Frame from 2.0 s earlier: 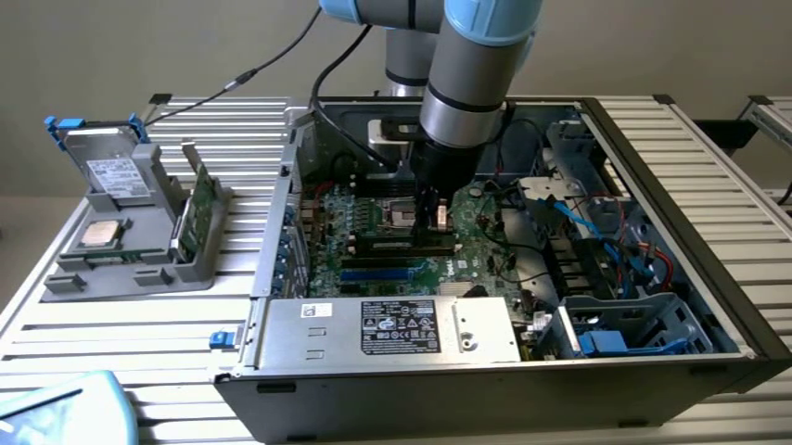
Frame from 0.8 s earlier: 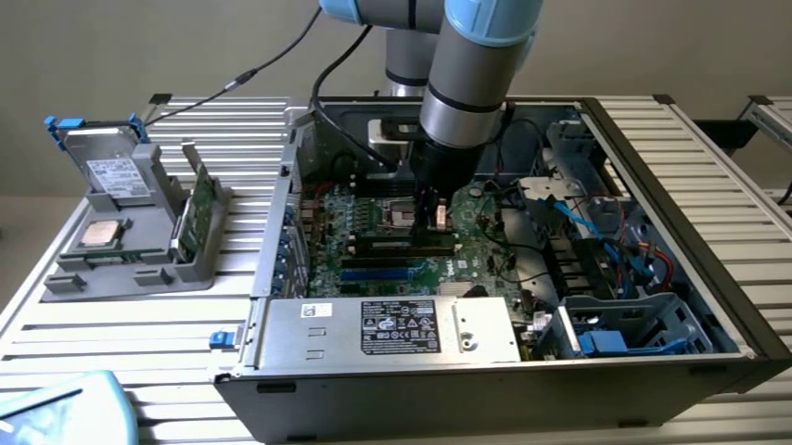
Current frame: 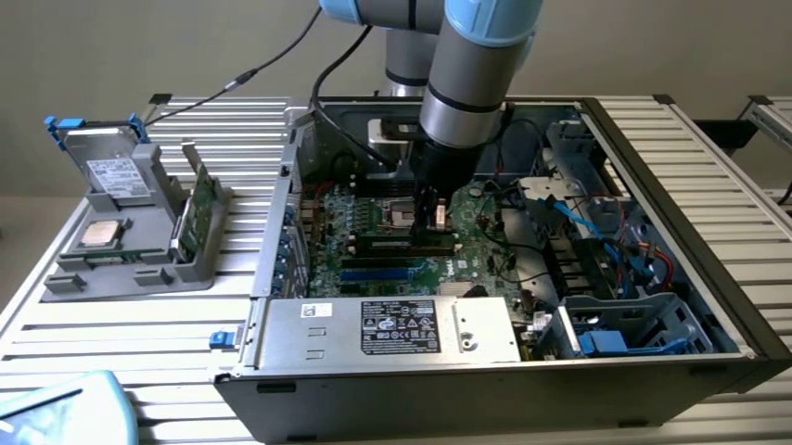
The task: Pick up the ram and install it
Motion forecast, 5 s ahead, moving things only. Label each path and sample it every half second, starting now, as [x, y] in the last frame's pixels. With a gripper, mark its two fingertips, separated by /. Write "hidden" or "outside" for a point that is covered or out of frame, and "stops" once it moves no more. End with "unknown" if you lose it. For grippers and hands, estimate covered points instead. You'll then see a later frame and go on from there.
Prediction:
gripper: [417, 240]/[417, 242] [417, 241]/[417, 243] [417, 241]/[417, 243] [417, 241]/[417, 243] [417, 241]/[417, 243] [416, 236]/[418, 249] [415, 229]/[418, 249] [410, 223]/[412, 243] stops

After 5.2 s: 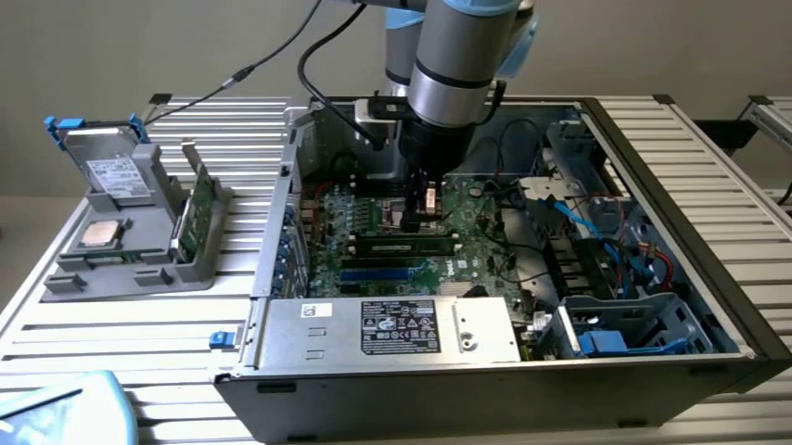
gripper: [409, 228]/[409, 229] [411, 229]/[411, 229] [412, 229]/[412, 229] [412, 229]/[412, 229] [412, 229]/[412, 229] [418, 230]/[419, 230] [428, 231]/[428, 232] [428, 234]/[428, 235] [428, 237]/[428, 238] stops

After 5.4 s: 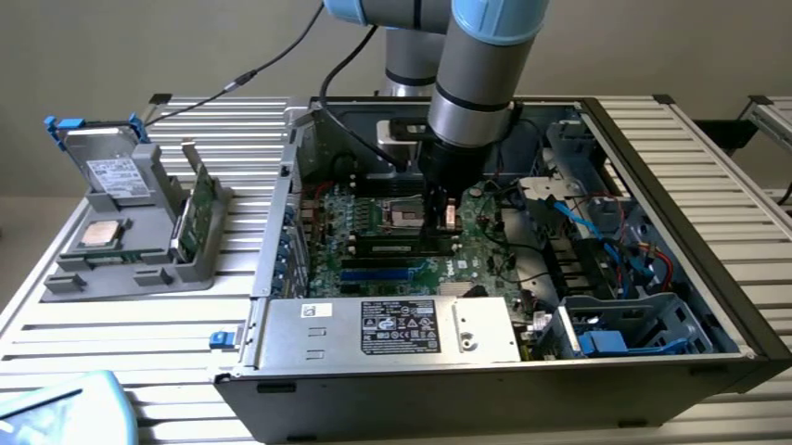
gripper: [427, 241]/[427, 242] [423, 235]/[423, 235] [416, 235]/[416, 235] [410, 235]/[410, 235] [408, 237]/[408, 237] [408, 239]/[408, 239] [407, 241]/[407, 242] [407, 243]/[407, 243] [407, 241]/[407, 241] [407, 234]/[407, 235] [408, 230]/[408, 231]

